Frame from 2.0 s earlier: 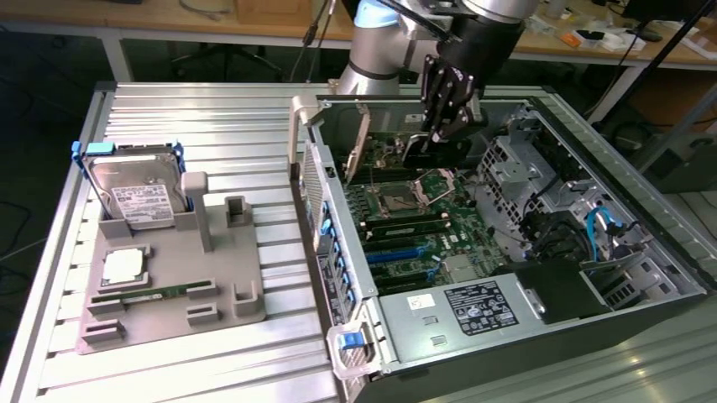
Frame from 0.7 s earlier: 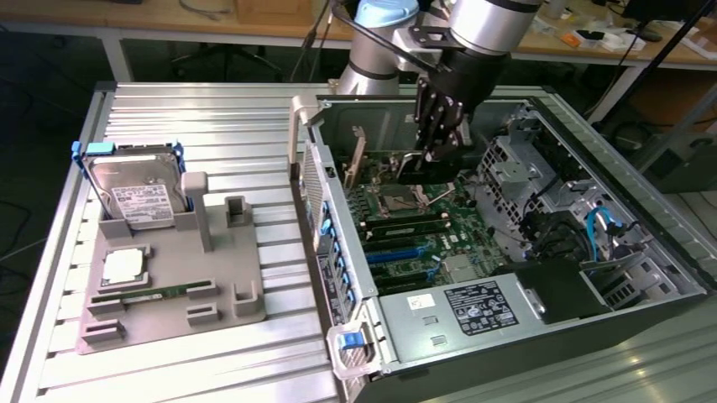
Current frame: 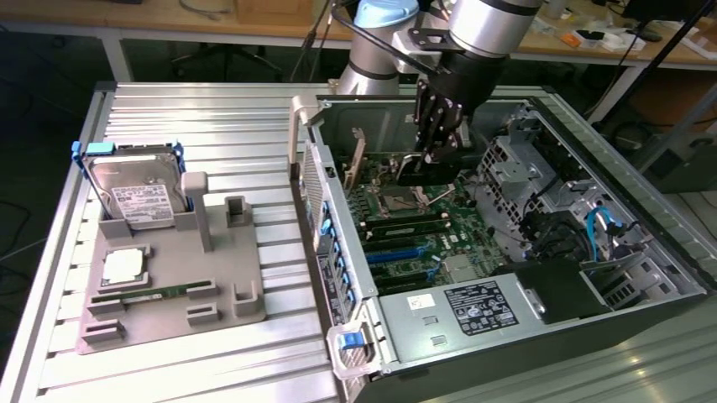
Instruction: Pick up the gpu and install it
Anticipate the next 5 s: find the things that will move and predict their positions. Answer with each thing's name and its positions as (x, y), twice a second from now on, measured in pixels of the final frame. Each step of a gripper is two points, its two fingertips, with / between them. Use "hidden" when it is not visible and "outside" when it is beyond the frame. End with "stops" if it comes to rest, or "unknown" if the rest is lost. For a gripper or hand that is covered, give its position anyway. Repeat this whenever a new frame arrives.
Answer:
graphics card with metal bracket: (400, 171) (400, 172) (400, 172) (400, 173) (400, 174) (400, 177) (401, 180) (401, 184) (403, 187) (406, 191) (408, 197)
gripper: (418, 159)/(422, 167) (418, 160)/(421, 168) (418, 160)/(421, 169) (418, 160)/(422, 169) (418, 161)/(422, 170) (418, 161)/(422, 170) (418, 164)/(422, 172) (418, 171)/(422, 179) (420, 173)/(424, 182) (422, 178)/(426, 188) (425, 184)/(429, 193)

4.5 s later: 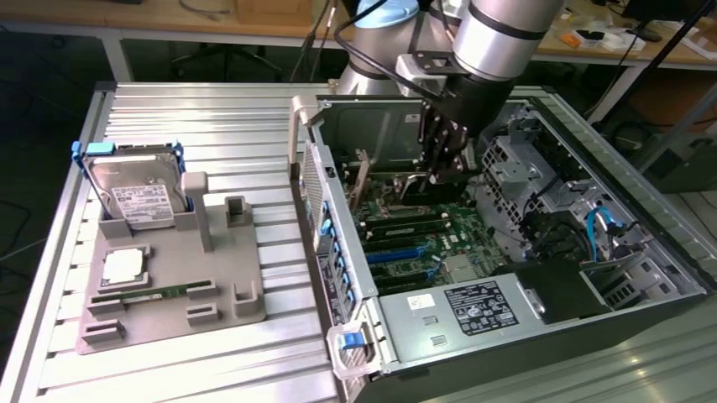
graphics card with metal bracket: (406, 191) (408, 197) (412, 204) (416, 211) (419, 216) (418, 221) (415, 226) (412, 229) (408, 233) (405, 234) (403, 236)
gripper: (422, 178)/(426, 188) (425, 184)/(429, 193) (428, 189)/(432, 199) (431, 196)/(435, 206) (434, 203)/(438, 213) (433, 207)/(437, 217) (428, 212)/(432, 222) (426, 216)/(430, 226) (421, 220)/(425, 230) (417, 222)/(421, 231) (415, 223)/(418, 233)

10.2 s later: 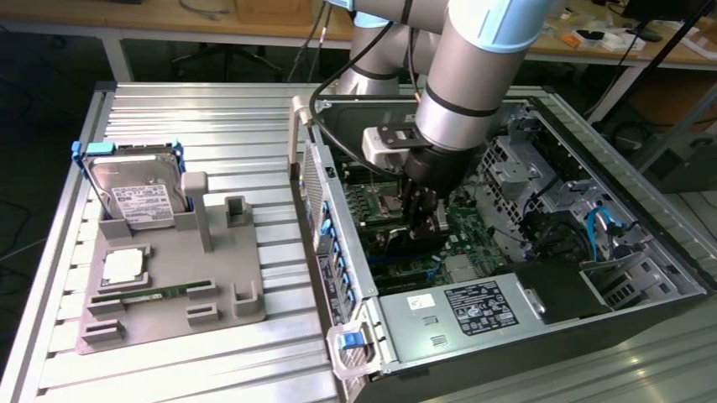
gripper: (403, 230)/(406, 240) (402, 229)/(406, 239) (402, 228)/(406, 238) (402, 229)/(405, 238) (401, 231)/(404, 240) (401, 231)/(404, 241) (399, 235)/(402, 244) (397, 228)/(405, 250) (395, 221)/(408, 255) (398, 215)/(411, 248) (402, 206)/(416, 239)

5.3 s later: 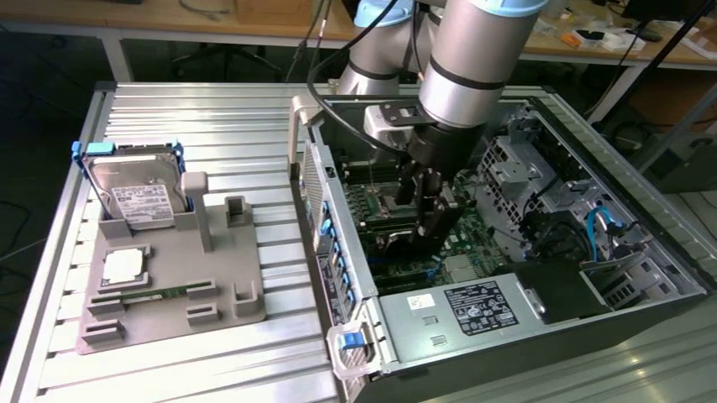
gripper: (403, 203)/(417, 237) (403, 206)/(416, 235) (406, 215)/(412, 229) (408, 221)/(409, 223) (409, 222)/(409, 222) (409, 222)/(409, 222) (409, 222)/(409, 222) (407, 224)/(408, 225) stops

